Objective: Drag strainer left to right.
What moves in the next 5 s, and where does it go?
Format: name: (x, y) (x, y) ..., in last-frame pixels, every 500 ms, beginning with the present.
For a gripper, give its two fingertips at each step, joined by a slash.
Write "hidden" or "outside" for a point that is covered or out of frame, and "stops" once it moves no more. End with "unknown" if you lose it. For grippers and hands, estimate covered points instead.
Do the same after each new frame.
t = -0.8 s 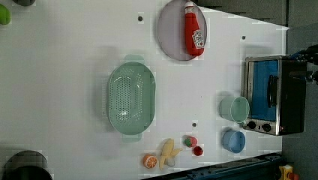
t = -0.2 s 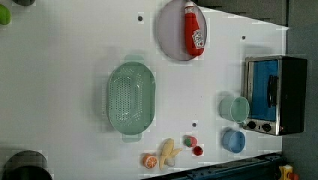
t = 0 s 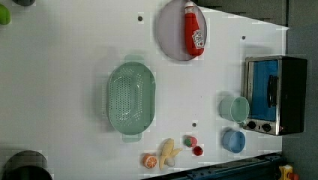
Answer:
green oval strainer: (131, 98) (131, 98) (131, 98) (131, 99) (134, 100) (136, 101) (141, 101) (155, 98) (168, 96) (184, 95) (197, 95)
black robot gripper: outside (213, 101)/(233, 121) (160, 103)/(176, 126) (136, 98)/(147, 122) (139, 95)/(147, 119) (141, 93)/(147, 116) (146, 90)/(150, 113) (161, 87)/(163, 109) (174, 84)/(176, 106) (189, 82)/(190, 103) (202, 84)/(203, 104)

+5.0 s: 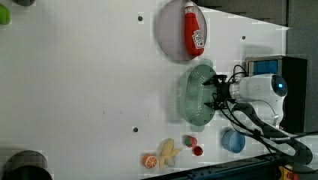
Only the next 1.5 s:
green oval strainer: (198, 95) (207, 95) (214, 96) (216, 97)
black robot gripper: (203, 84)/(204, 104) (212, 84)/(213, 104) (217, 87)/(219, 106) (219, 87)/(225, 106)

